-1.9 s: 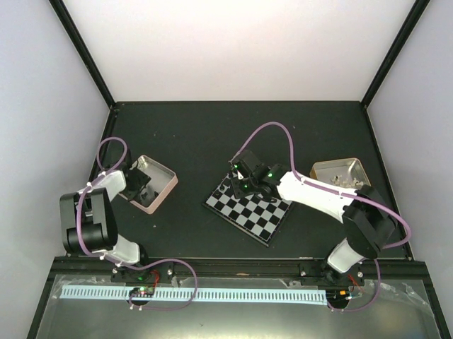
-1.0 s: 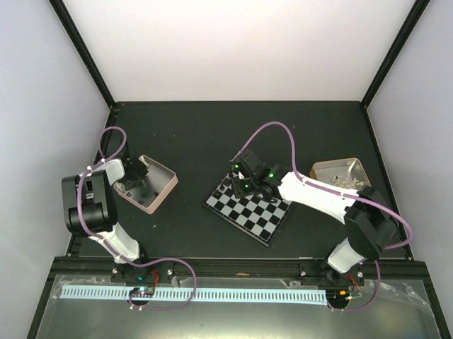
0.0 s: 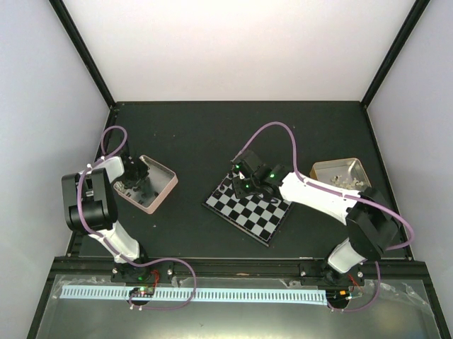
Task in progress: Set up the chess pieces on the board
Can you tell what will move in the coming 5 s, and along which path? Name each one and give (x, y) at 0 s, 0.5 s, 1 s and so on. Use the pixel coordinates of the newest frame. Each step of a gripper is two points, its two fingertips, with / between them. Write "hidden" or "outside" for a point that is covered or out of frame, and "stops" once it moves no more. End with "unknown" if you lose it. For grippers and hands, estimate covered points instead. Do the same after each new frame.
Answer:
black chess piece: hidden hidden (199, 170) (222, 170) (226, 172) (229, 170) (233, 165) hidden hidden hidden hidden
left gripper: (144, 180)/(142, 183) (164, 173)/(162, 176) (200, 169)/(199, 173) (223, 171)/(222, 174) (227, 172)/(226, 176) (226, 172)/(223, 178) (218, 168)/(213, 177) (208, 163)/(203, 173) (207, 161)/(202, 171) stops
right gripper: (236, 197)/(234, 186) (237, 190)/(234, 179) (235, 172)/(231, 164) (231, 167)/(226, 158) (225, 170)/(223, 163) (227, 169)/(226, 166) (236, 179)/(234, 176) (236, 199)/(234, 196) (231, 203)/(229, 199) stops

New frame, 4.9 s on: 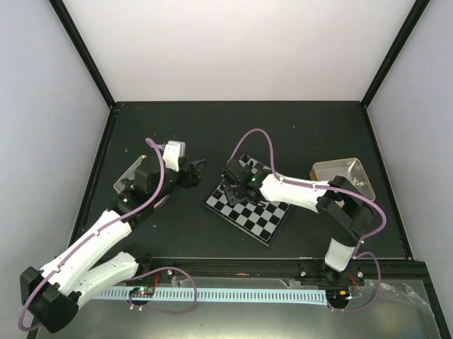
left gripper: (206, 160)/(201, 171) (206, 160)/(201, 170) (205, 160)/(200, 170) (202, 158)/(198, 170) (201, 158)/(197, 169) (200, 158)/(196, 169) (196, 158)/(193, 170) (169, 161)/(172, 173) (149, 179)/(142, 186) (144, 178)/(135, 187) (142, 178)/(133, 187)
right gripper: (229, 202)/(227, 198) (227, 198)/(225, 195) (227, 197)/(224, 194) (226, 191)/(224, 188) (226, 188)/(223, 184) (225, 186)/(222, 182) (226, 184)/(223, 178) (239, 177)/(236, 167) (250, 190)/(247, 179) (251, 196)/(248, 184) (251, 197)/(248, 185)

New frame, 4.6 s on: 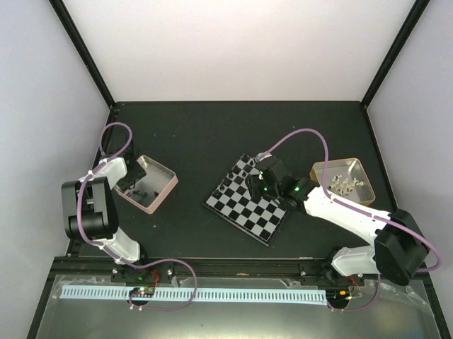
black chess piece: hidden hidden hidden hidden hidden hidden hidden hidden (201, 162) (215, 167) (216, 169)
left gripper: (143, 178)/(134, 187) (142, 178)/(133, 187) (141, 177)/(132, 188) (141, 177)/(131, 187) (141, 177)/(134, 184) (141, 177)/(137, 181) (142, 175)/(139, 179) (161, 167)/(159, 171) (201, 162)/(199, 165) (215, 167)/(213, 171) (216, 169)/(213, 174)
right gripper: (251, 197)/(248, 185) (251, 197)/(248, 185) (251, 197)/(248, 185) (251, 197)/(248, 185) (251, 197)/(247, 185) (251, 197)/(247, 185) (250, 196)/(247, 184) (248, 188)/(244, 177) (237, 172)/(234, 164) (224, 167)/(222, 161) (217, 167)/(216, 164)

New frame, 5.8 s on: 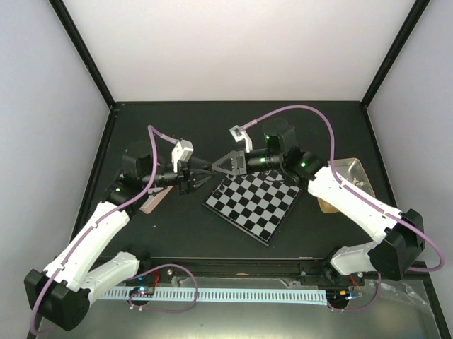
left gripper: (216, 165)/(212, 177) (198, 159)/(194, 172) (181, 153)/(177, 168) (176, 151)/(172, 167) (176, 150)/(173, 167) (177, 150)/(173, 166) (178, 150)/(174, 166) (178, 150)/(175, 166) (178, 150)/(175, 166) (178, 150)/(175, 165) (172, 158)/(167, 171)
right gripper: (212, 168)/(211, 165) (215, 185)/(212, 182) (217, 203)/(214, 199) (228, 189)/(226, 185) (240, 169)/(238, 165) (240, 168)/(237, 165) (239, 168)/(236, 164) (239, 166)/(235, 163) (239, 167)/(234, 162) (239, 161)/(235, 152) (241, 163)/(237, 153)

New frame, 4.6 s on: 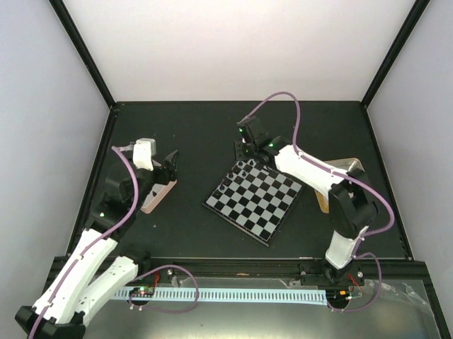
left gripper: (178, 150)/(176, 165) (169, 161)/(164, 174) (160, 172)/(153, 183) (151, 183)/(142, 192) (150, 183)/(141, 191) (147, 178)/(138, 186) (147, 171)/(138, 178) (148, 178)/(139, 186) (148, 187)/(141, 194) (148, 189)/(144, 194) (149, 186)/(145, 190)
right gripper: (239, 158)/(235, 148) (242, 165)/(238, 155) (245, 172)/(242, 162) (248, 179)/(245, 169) stops

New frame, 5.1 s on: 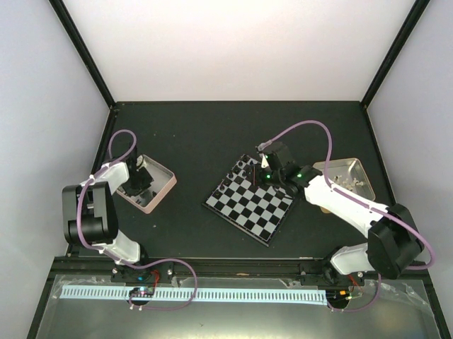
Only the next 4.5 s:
black chess piece: hidden (183, 157) (213, 155) (214, 161) (218, 166) (226, 168) (232, 170) hidden hidden hidden
left gripper: (149, 186)/(146, 189) (182, 157)/(181, 160) (214, 154)/(213, 158) (215, 160)/(213, 165) (212, 161)/(209, 167) (202, 153)/(198, 161) (191, 146)/(187, 156) (181, 142)/(178, 157) stops
right gripper: (248, 179)/(244, 169) (239, 177)/(235, 168) (222, 163)/(220, 158) (217, 163)/(216, 159) (218, 165)/(216, 162) (227, 169)/(225, 165) (228, 181)/(227, 177) (215, 208)/(212, 204) (211, 209)/(208, 205) (210, 209)/(207, 205)

